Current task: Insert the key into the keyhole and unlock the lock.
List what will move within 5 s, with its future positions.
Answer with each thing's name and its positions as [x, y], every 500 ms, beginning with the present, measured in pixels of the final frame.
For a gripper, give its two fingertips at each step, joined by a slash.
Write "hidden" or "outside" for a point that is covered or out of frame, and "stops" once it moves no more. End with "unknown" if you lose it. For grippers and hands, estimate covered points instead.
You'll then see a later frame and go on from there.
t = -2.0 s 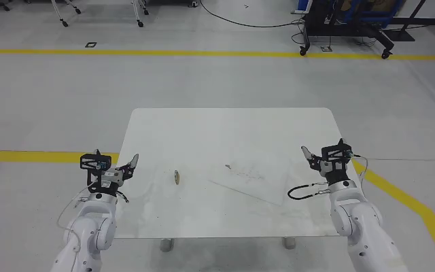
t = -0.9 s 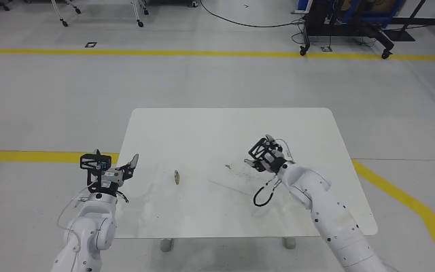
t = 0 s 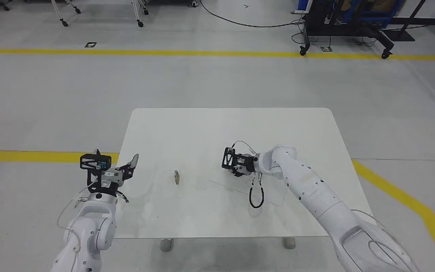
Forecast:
small silver key: hidden hidden [226, 165] [230, 169] [235, 169] [239, 164] [242, 159] [242, 151] [239, 148] [235, 149] [231, 149]
robot's left gripper: [98, 151]/[142, 156] [98, 151]/[142, 156] [98, 151]/[142, 156] [157, 130]/[192, 153] [201, 130]/[224, 159] [208, 132]/[227, 160] [192, 114]/[218, 138] [196, 127]/[215, 139] [198, 128]/[211, 140] [222, 141]/[223, 157] [226, 146]/[227, 154]
robot's right gripper: [224, 169]/[225, 164] [219, 163]/[219, 163] [223, 164]/[223, 164] [227, 169]/[227, 169] [234, 169]/[234, 169] [238, 162]/[238, 162] [242, 155]/[242, 154] [243, 145]/[243, 145] [244, 143]/[244, 143] [234, 142]/[234, 141] [234, 139]/[234, 139]

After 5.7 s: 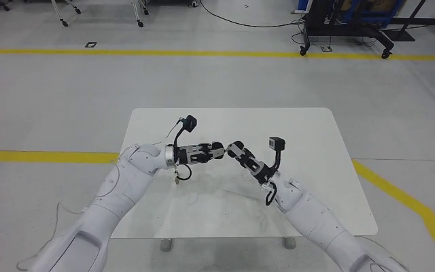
small silver key: [227, 150] [228, 149] [228, 148] [226, 147] [223, 144] [224, 151] [228, 160] [229, 163] [231, 163] [240, 161] [250, 160]
robot's left gripper: [225, 151]/[225, 152] [228, 150]/[228, 151] [229, 152]/[229, 153] [225, 148]/[226, 149] [222, 143]/[222, 143] [221, 143]/[221, 143] [228, 159]/[228, 159] [229, 161]/[230, 162] [231, 163]/[231, 163] [229, 159]/[230, 160] [222, 152]/[228, 164]
robot's right gripper: [230, 144]/[230, 144] [232, 143]/[232, 143] [231, 144]/[231, 144] [231, 145]/[231, 145] [228, 152]/[227, 149] [231, 159]/[233, 150] [233, 171]/[232, 165] [231, 164]/[230, 164] [232, 161]/[231, 161] [233, 162]/[233, 162] [257, 159]/[257, 158]

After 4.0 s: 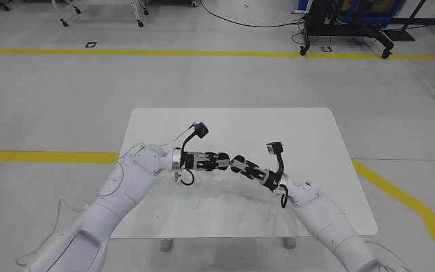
small silver key: [231, 163] [240, 161] [250, 160] [254, 159] [254, 159] [254, 159] [254, 159] [254, 159] [254, 159] [248, 152] [242, 147]
brass padlock: [177, 177] [177, 177] [177, 177] [177, 177] [177, 177] [177, 177] [177, 177] [180, 173] [186, 164] [198, 156] [204, 149]
robot's left gripper: [231, 163]/[231, 163] [229, 159]/[230, 160] [222, 152]/[228, 164] [182, 157]/[208, 174] [161, 170]/[186, 176] [171, 173]/[185, 177] [176, 175]/[182, 177] [176, 174]/[177, 175] [185, 160]/[185, 160] [197, 154]/[197, 154] [209, 141]/[209, 141]
robot's right gripper: [232, 161]/[231, 161] [233, 162]/[233, 162] [257, 159]/[257, 158] [256, 159]/[256, 159] [256, 159]/[256, 159] [256, 159]/[256, 159] [256, 159]/[256, 159] [256, 159]/[256, 159] [256, 159]/[256, 159] [256, 157]/[255, 157] [244, 142]/[244, 142]

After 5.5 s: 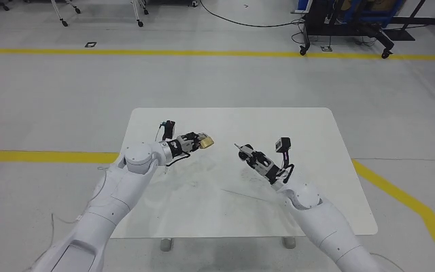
small silver key: [239, 147] [226, 154] [223, 154] [223, 152] [224, 152] [225, 150] [227, 148] [228, 146] [224, 145] [221, 144] [221, 144]
brass padlock: [205, 141] [209, 141] [212, 142] [216, 143] [217, 145] [214, 140] [210, 134] [209, 131] [212, 132] stops
robot's left gripper: [208, 137]/[208, 136] [208, 136]/[208, 136] [216, 139]/[216, 139] [218, 139]/[218, 139] [218, 140]/[218, 140] [220, 140]/[220, 139] [209, 125]/[209, 124] [212, 125]/[212, 125] [213, 124]/[213, 124] stops
robot's right gripper: [241, 146]/[241, 146] [230, 154]/[230, 155] [222, 154]/[222, 154] [226, 151]/[226, 151] [227, 150]/[227, 150] [220, 152]/[220, 152] [221, 149]/[221, 149] [234, 144]/[234, 144] [231, 145]/[231, 145] [224, 143]/[224, 143] [226, 141]/[226, 141]

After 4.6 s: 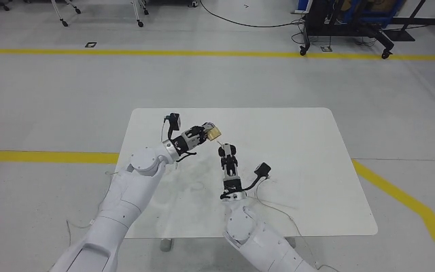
brass padlock: [212, 132] [213, 133] [214, 134] [215, 135] [213, 134] [212, 134] [214, 140] [216, 143] stops
robot's left gripper: [214, 126]/[214, 125] [216, 127]/[216, 126] [216, 127]/[216, 127] [218, 129]/[218, 129] [219, 131]/[219, 131] [213, 129]/[213, 129] [217, 133]/[217, 133] [221, 139]/[221, 139] stops
robot's right gripper: [226, 143]/[226, 143] [227, 140]/[227, 141] [224, 140]/[224, 140] [221, 141]/[221, 141] [226, 138]/[226, 140] [226, 139]/[226, 149] [228, 145]/[213, 169] [218, 148]/[209, 159] [221, 148]/[214, 156] [221, 146]/[221, 146] [220, 147]/[220, 147]

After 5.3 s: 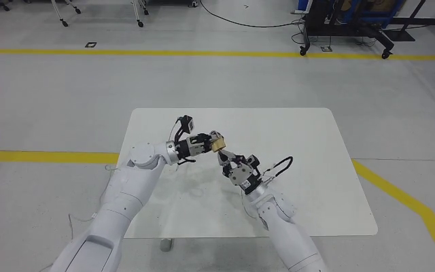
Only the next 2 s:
small silver key: [220, 150] [226, 148] [228, 166] [246, 173] [242, 174]
brass padlock: [217, 141] [220, 141] [225, 155] [237, 168] [232, 170]
robot's left gripper: [224, 138]/[224, 138] [221, 135]/[221, 134] [233, 158]/[233, 158] [236, 163]/[246, 160] [220, 129]/[243, 122]
robot's right gripper: [220, 148]/[220, 148] [233, 143]/[226, 149] [321, 150]/[279, 161] [325, 152]/[282, 163] [370, 140]/[310, 141]

